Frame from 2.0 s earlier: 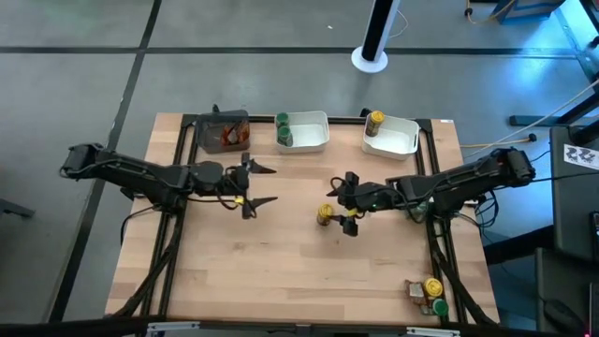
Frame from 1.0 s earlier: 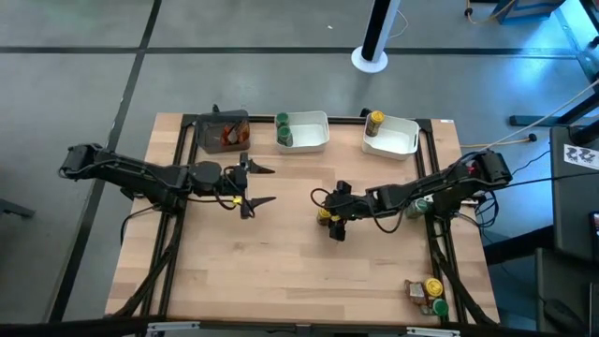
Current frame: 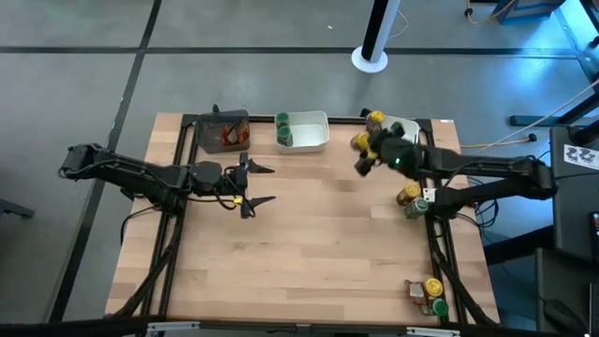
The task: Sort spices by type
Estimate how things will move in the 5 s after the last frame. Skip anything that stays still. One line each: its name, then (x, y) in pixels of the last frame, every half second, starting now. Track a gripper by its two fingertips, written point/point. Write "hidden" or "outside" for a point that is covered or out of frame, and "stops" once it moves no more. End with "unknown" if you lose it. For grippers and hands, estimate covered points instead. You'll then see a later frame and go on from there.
yellow-lidded spice jar: (360, 142) (375, 122) (377, 133) (376, 139) stops
robot's right gripper: (355, 143)/(366, 132) (374, 130)/(385, 123) (372, 135)/(383, 129) (367, 137)/(378, 132) (367, 138)/(380, 131) (380, 152)/(392, 142) (402, 179)/(415, 168) (407, 191)/(421, 182) stops

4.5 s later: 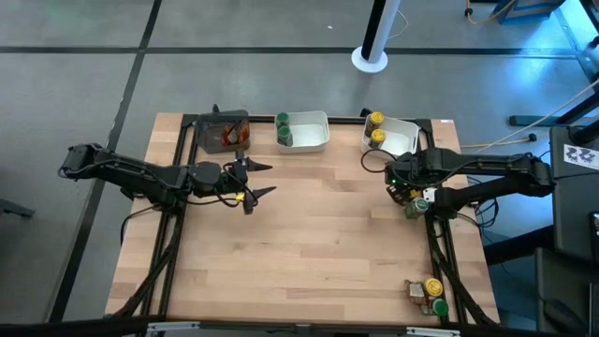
yellow-lidded spice jar: (408, 194) (408, 194) (406, 195) (401, 196) (398, 194) hidden hidden hidden (387, 131) stops
robot's right gripper: (403, 188)/(418, 180) (406, 191)/(421, 183) (404, 198)/(419, 190) (390, 198)/(404, 190) (390, 199)/(401, 192) (392, 185)/(404, 177) (396, 146)/(409, 139) (396, 127)/(409, 121) (386, 131)/(397, 125) (382, 133)/(394, 128) (380, 135)/(393, 128)

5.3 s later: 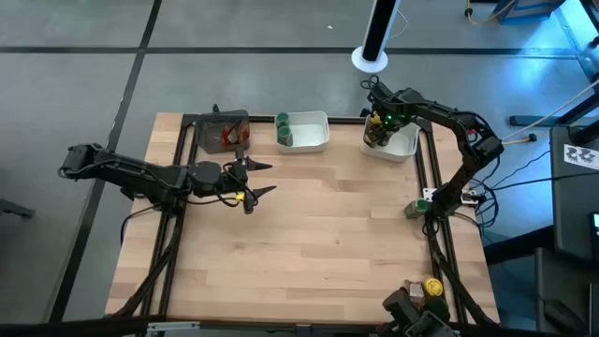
robot's right gripper: (381, 135)/(394, 128) (390, 131)/(404, 123) (378, 142)/(390, 133) (378, 179)/(387, 166) (394, 200)/(402, 185) (405, 207)/(412, 192) (417, 211)/(424, 196) (415, 214)/(422, 199) (412, 217)/(418, 202) (412, 217)/(416, 205) (408, 216)/(413, 205)

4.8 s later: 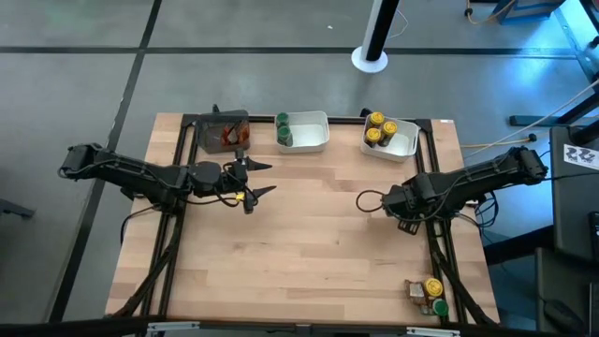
green-lidded spice jar: hidden hidden hidden (349, 181) (333, 150) (326, 136) (322, 125) (319, 126) (317, 129) stops
robot's right gripper: (411, 217)/(416, 205) (399, 213)/(404, 202) (375, 203)/(381, 193) (356, 183)/(362, 172) (342, 153)/(348, 142) (325, 127)/(332, 117) (323, 119)/(330, 110) (322, 125)/(329, 117) stops

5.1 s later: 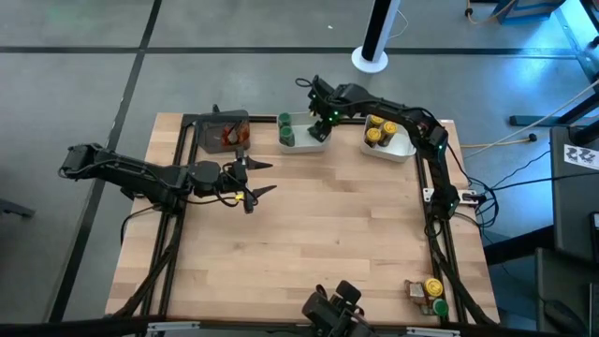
robot's right gripper: (322, 129)/(329, 121) (325, 126)/(331, 117) (325, 135)/(330, 126) (327, 139)/(332, 129) (326, 140)/(331, 130) (323, 141)/(329, 129) (331, 140)/(338, 127) (340, 178)/(345, 162) (349, 227)/(351, 208) (370, 252)/(374, 233) (408, 275)/(419, 259)

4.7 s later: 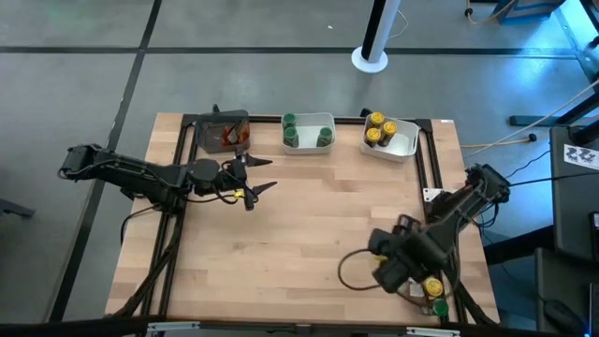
red-brown spice bottle with white label: (416, 291) hidden hidden hidden hidden hidden hidden hidden (320, 224) stops
robot's left gripper: (273, 163)/(277, 182) (273, 163)/(277, 181) (273, 163)/(277, 182) (273, 163)/(277, 182) (273, 163)/(277, 182) (274, 166)/(277, 185) (275, 173)/(278, 192) (293, 190)/(293, 209) (318, 206)/(317, 224) (326, 212)/(325, 229) (326, 218)/(326, 224)
robot's right gripper: (385, 260)/(392, 242) (417, 283)/(430, 269) (415, 290)/(430, 279) (415, 291)/(422, 284) (420, 288)/(420, 288) (393, 266)/(393, 265) (363, 230)/(363, 230) (339, 217)/(339, 217) (330, 217)/(330, 217) (322, 220)/(322, 220) (322, 221)/(322, 221)

